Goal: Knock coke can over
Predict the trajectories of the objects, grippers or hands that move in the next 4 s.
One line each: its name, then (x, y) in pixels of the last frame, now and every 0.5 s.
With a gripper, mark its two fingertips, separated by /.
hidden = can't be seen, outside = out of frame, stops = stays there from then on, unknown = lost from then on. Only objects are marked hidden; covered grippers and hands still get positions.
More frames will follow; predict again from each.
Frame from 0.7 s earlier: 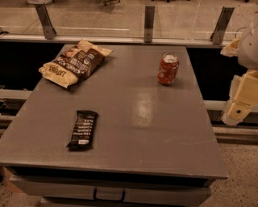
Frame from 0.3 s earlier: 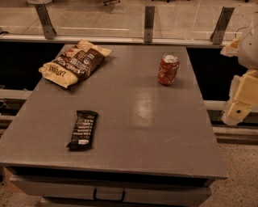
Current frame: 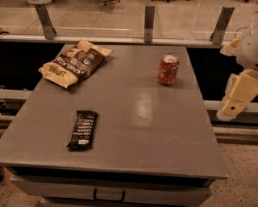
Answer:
red coke can: (168, 70) (168, 70) (168, 70) (168, 70) (155, 75) (134, 80) (127, 80) stops
robot gripper: (222, 117)/(222, 51) (201, 103)/(210, 50) (179, 93)/(194, 50) (160, 89)/(177, 52) (146, 88)/(160, 51) (131, 87)/(140, 46) (125, 84)/(132, 41) (134, 77)/(143, 33) (161, 65)/(175, 19)

